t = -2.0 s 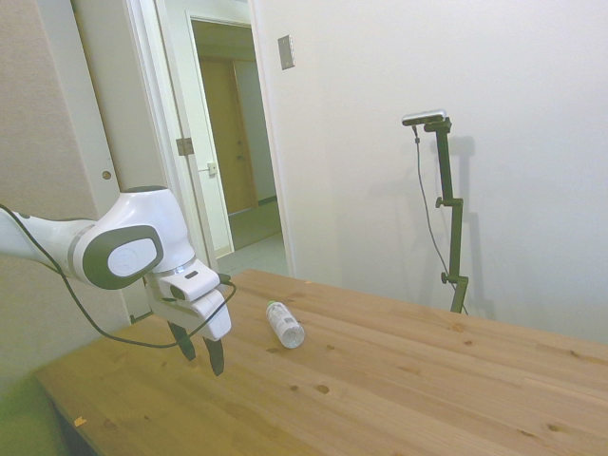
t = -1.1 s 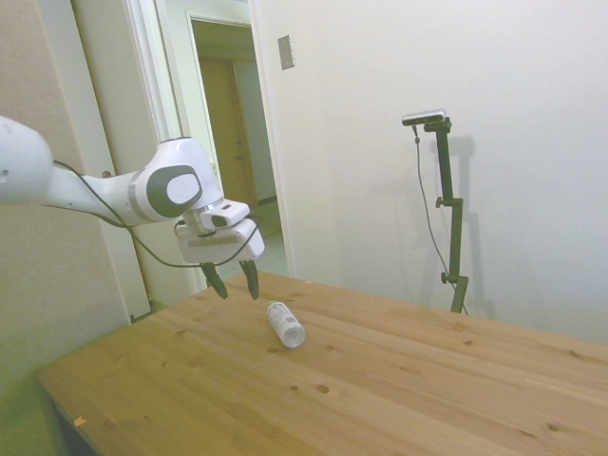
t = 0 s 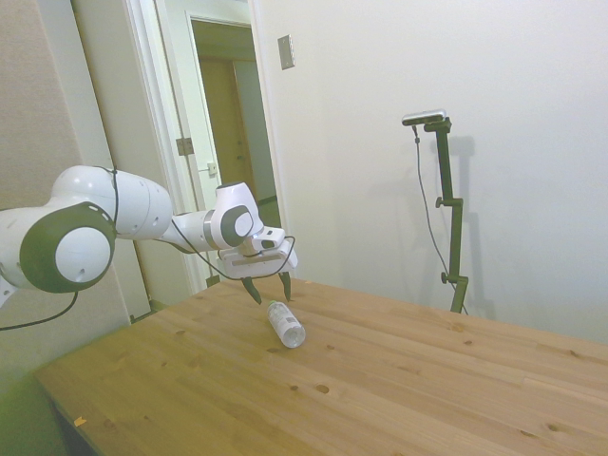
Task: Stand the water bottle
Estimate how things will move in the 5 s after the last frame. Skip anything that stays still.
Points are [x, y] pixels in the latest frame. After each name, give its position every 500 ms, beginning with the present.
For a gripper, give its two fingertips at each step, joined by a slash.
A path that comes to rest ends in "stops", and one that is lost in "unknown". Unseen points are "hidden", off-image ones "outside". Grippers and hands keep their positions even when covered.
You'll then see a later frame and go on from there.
clear water bottle with green cap: [285, 324] [285, 324] [285, 324] [282, 326] [287, 307] [295, 281] [329, 256] [343, 250] [361, 258] [354, 263] [340, 283]
gripper: [287, 297]/[261, 300] [286, 300]/[260, 303] [289, 304]/[264, 307] [283, 306]/[270, 308] [288, 298]/[280, 299] [299, 246]/[292, 246] [326, 219]/[320, 219] [331, 212]/[326, 211] [350, 221]/[345, 219] [343, 225]/[337, 223] [329, 247]/[323, 245]

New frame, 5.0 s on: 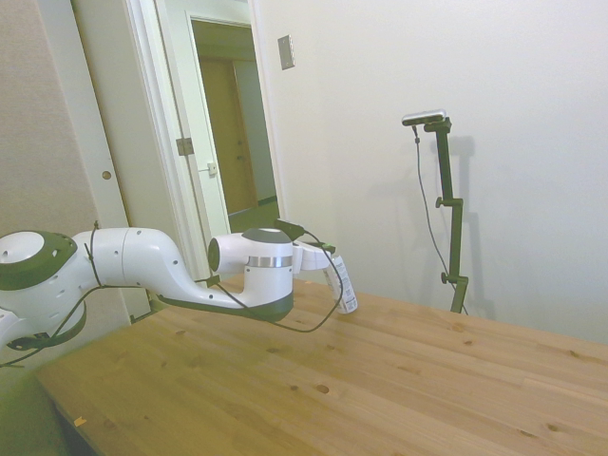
clear water bottle with green cap: [340, 283] [334, 284] [328, 282] [326, 283] [327, 286] stops
gripper: [329, 247]/[323, 245] [323, 250]/[317, 248] [316, 242]/[310, 240] [318, 246]/[311, 244] [319, 251]/[313, 249] [321, 253]/[311, 248] [325, 251]/[306, 243] [327, 240]/[305, 231] [305, 228]/[281, 220] [295, 251]/[270, 237] [296, 269]/[272, 256]

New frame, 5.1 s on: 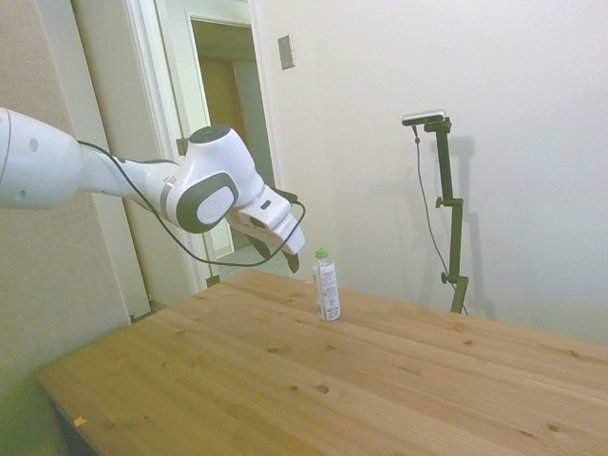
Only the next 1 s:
gripper: [294, 269]/[269, 256] [281, 280]/[255, 266] [259, 299]/[234, 287]

